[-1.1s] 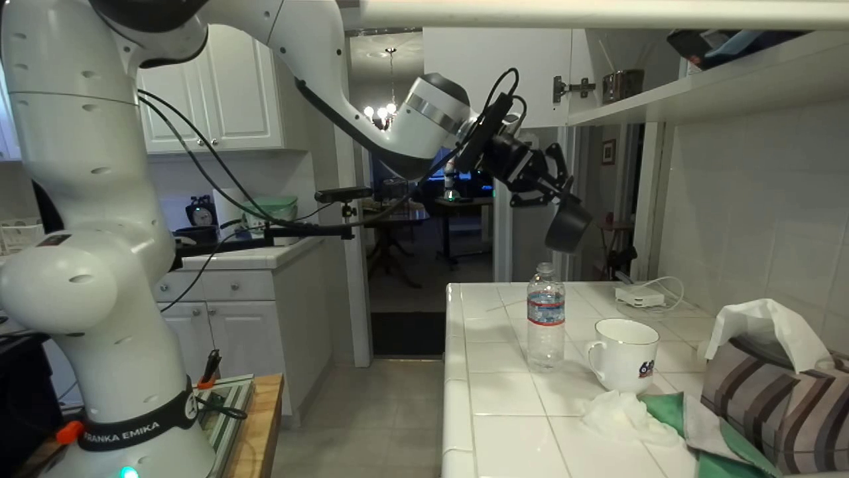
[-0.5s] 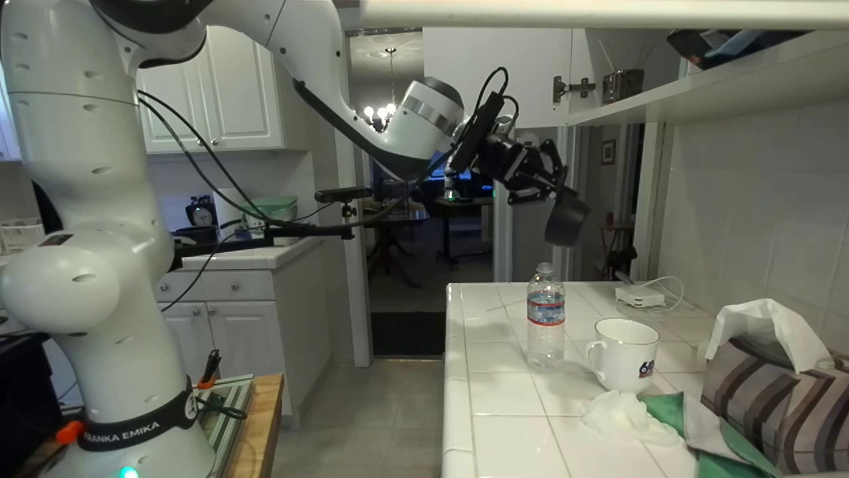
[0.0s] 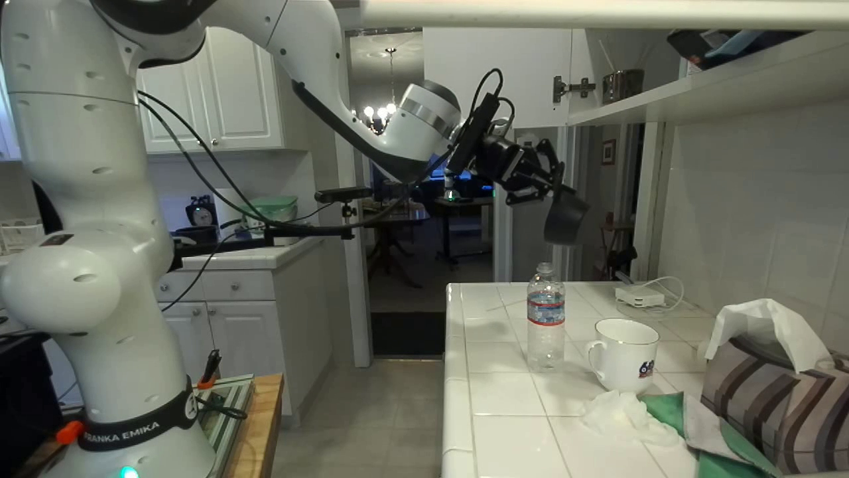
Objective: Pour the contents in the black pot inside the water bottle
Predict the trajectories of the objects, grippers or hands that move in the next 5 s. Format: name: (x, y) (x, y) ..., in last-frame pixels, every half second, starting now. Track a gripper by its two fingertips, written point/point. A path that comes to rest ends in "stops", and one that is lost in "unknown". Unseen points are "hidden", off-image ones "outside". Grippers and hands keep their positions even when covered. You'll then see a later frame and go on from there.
black pot with handle: (565, 215) (564, 213) (563, 206) (562, 200) (560, 195) (559, 189) (566, 188) (577, 190) (552, 275) (518, 382) (503, 405)
gripper: (575, 194)/(574, 195) (573, 192)/(573, 193) (572, 184)/(571, 186) (570, 178)/(569, 179) (565, 174)/(564, 175) (562, 167)/(562, 168) (558, 178)/(558, 179) (585, 171)/(584, 172) (605, 252)/(604, 252) (545, 382)/(544, 381) (521, 421)/(518, 417)

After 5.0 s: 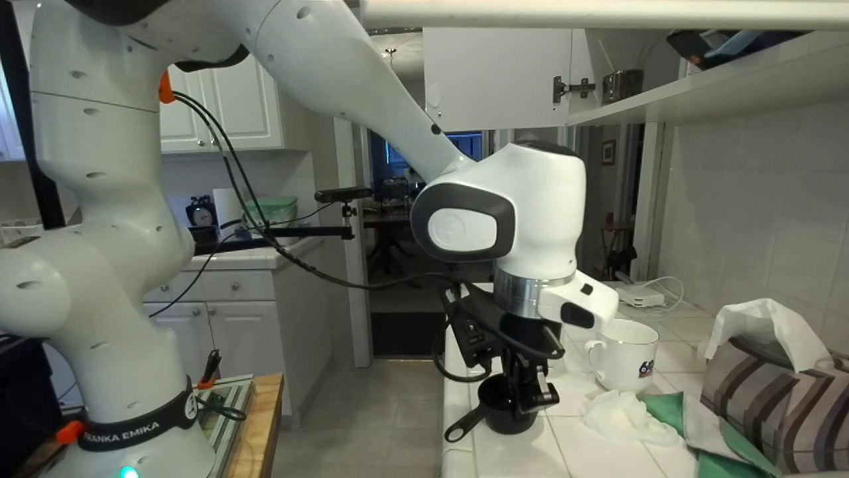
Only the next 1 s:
gripper: (521, 421)/(518, 417) (572, 385)/(549, 359) (549, 254)/(502, 252)

